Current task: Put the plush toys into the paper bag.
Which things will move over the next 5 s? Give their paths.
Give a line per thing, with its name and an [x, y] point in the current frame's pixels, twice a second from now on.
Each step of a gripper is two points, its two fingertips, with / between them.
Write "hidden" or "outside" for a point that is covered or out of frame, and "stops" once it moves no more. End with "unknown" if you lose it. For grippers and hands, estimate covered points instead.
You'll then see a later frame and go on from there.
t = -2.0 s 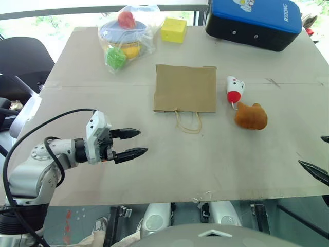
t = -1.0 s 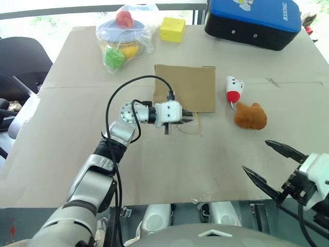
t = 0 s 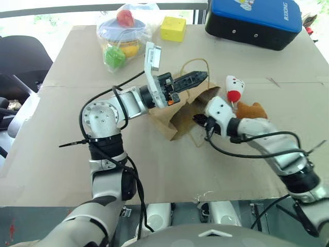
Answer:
brown paper bag: [180, 106] [159, 107] [160, 112] [157, 107] [159, 105] [166, 99] [168, 94] [166, 96] [163, 98] [168, 99] [176, 99]
brown plush toy: [251, 116] [248, 114] [248, 114] [248, 114] [248, 114] [248, 114] [248, 114] [245, 109] [242, 104] [218, 95] [182, 102]
left gripper: [207, 73]/[208, 75] [195, 78]/[196, 79] [194, 86]/[195, 88] [192, 75]/[193, 77] [194, 78]/[196, 80] [190, 75]/[191, 77] [183, 69]/[184, 70] [185, 63]/[186, 64] [187, 57]/[188, 58] [195, 57]/[196, 58] [202, 59]/[203, 60]
right gripper: [194, 116]/[193, 119] [184, 119]/[182, 121] [189, 104]/[188, 107] [179, 107]/[178, 110] [167, 118]/[166, 121] [172, 117]/[171, 121] [184, 111]/[182, 114] [208, 107]/[206, 112] [233, 103]/[230, 109] [221, 95]/[217, 103] [181, 101]/[179, 109]

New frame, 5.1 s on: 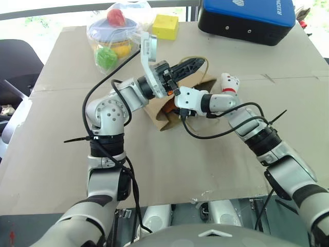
brown paper bag: [177, 99] [175, 95] [174, 95] [170, 97] [172, 95] [172, 95] [170, 92] [164, 93] [161, 93] [157, 93] [145, 100]
brown plush toy: [175, 103] [186, 101] [173, 96] [170, 98] [172, 96] [171, 96] [169, 93] [164, 93] [160, 94] [158, 94] hidden
white and red chicken plush: [230, 86] [229, 86] [227, 86] [229, 86] [231, 87] [230, 84] [197, 101] [186, 92] [177, 92] [171, 98] [170, 112]
left gripper: [204, 59]/[205, 61] [191, 51]/[192, 53] [196, 49]/[197, 50] [183, 48]/[184, 49] [171, 42]/[172, 44] [172, 41]/[173, 42] [179, 32]/[180, 34] [181, 45]/[182, 47] [185, 50]/[186, 52] [189, 53]/[190, 54] [184, 58]/[185, 59]
right gripper: [173, 102]/[172, 110] [189, 95]/[186, 110] [177, 91]/[173, 104] [193, 85]/[186, 110] [229, 80]/[221, 91] [232, 80]/[227, 88] [202, 97]/[195, 105] [190, 89]/[183, 95] [179, 90]/[173, 94] [171, 94]/[165, 99] [172, 102]/[164, 115]

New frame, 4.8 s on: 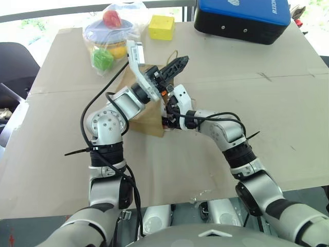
brown paper bag: [145, 100] [145, 100] [146, 99] [146, 99] [146, 99] [147, 99] [158, 91] [175, 89] [165, 89] [162, 89] [161, 89]
brown plush toy: hidden hidden hidden hidden hidden hidden [159, 94] [180, 94] [164, 91] [161, 90] [161, 90]
white and red chicken plush: [168, 113] [175, 111] [176, 110] [177, 110] [178, 110] [180, 109] [193, 100] [224, 123] [220, 123] [214, 106] [207, 85]
left gripper: [188, 57]/[189, 58] [179, 60]/[180, 61] [181, 58]/[182, 60] [176, 54]/[177, 55] [174, 53]/[176, 55] [176, 55]/[177, 57] [162, 40]/[164, 42] [143, 23]/[145, 25] [135, 33]/[137, 35] [136, 36]/[138, 39] [139, 38]/[141, 40]
right gripper: [164, 105]/[158, 118] [184, 97]/[172, 111] [179, 105]/[174, 111] [171, 103]/[169, 107] [196, 105]/[187, 112] [194, 110]/[192, 112] [182, 44]/[179, 47] [202, 73]/[199, 75] [218, 93]/[212, 96] [216, 85]/[210, 91] [210, 70]/[205, 78]

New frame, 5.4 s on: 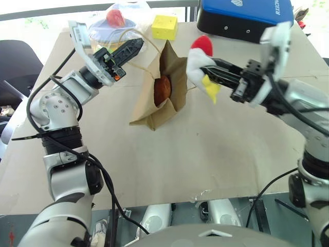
brown paper bag: [160, 90] [161, 90] [160, 90] [160, 90] [160, 90] [177, 91] [187, 93] [188, 94] [199, 96] [189, 92] [184, 92]
brown plush toy: [161, 90] hidden [164, 90] [164, 90] [162, 89] hidden hidden hidden [200, 99] [190, 93] [186, 92]
white and red chicken plush: [202, 67] [174, 85] [175, 94] [179, 94] [176, 92] [182, 91] [186, 92] [187, 92] [208, 105] [198, 96] [192, 95]
left gripper: [142, 39]/[143, 41] [142, 40]/[144, 42] [140, 43]/[142, 45] [137, 43]/[138, 45] [134, 43]/[136, 45] [155, 37]/[156, 39] [165, 46]/[166, 53] [159, 70]/[160, 81] [162, 76]/[160, 88] [150, 83]/[147, 98] [154, 100]/[154, 117]
right gripper: [205, 58]/[200, 68] [171, 78]/[169, 89] [182, 70]/[176, 84] [214, 73]/[203, 83] [217, 77]/[211, 82] [213, 49]/[210, 53] [230, 52]/[222, 63] [252, 84]/[238, 105] [222, 127]/[221, 130] [207, 120]/[206, 123] [199, 119]/[198, 123]

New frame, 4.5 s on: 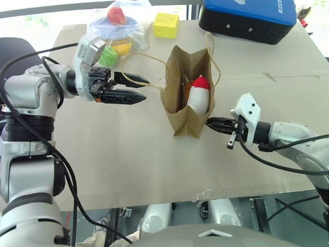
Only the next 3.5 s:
brown paper bag: [189, 92] [184, 92] [182, 90] [182, 86] [189, 86] [196, 92] [197, 96] [196, 97]
white and red chicken plush: [198, 96] [192, 95] [187, 92] [183, 89] hidden [202, 95] stops
left gripper: [150, 83]/[147, 98] [154, 100]/[154, 117] [160, 106]/[168, 125] [164, 97]/[184, 114] [167, 90]/[178, 97] [171, 87]/[174, 91] [154, 92]/[161, 102] [131, 99]/[142, 115]
right gripper: [207, 120]/[206, 123] [199, 119]/[198, 123] [189, 118]/[188, 122] [178, 118]/[177, 122] [187, 112]/[182, 125] [220, 110]/[206, 134] [255, 113]/[235, 140] [278, 115]/[257, 141]

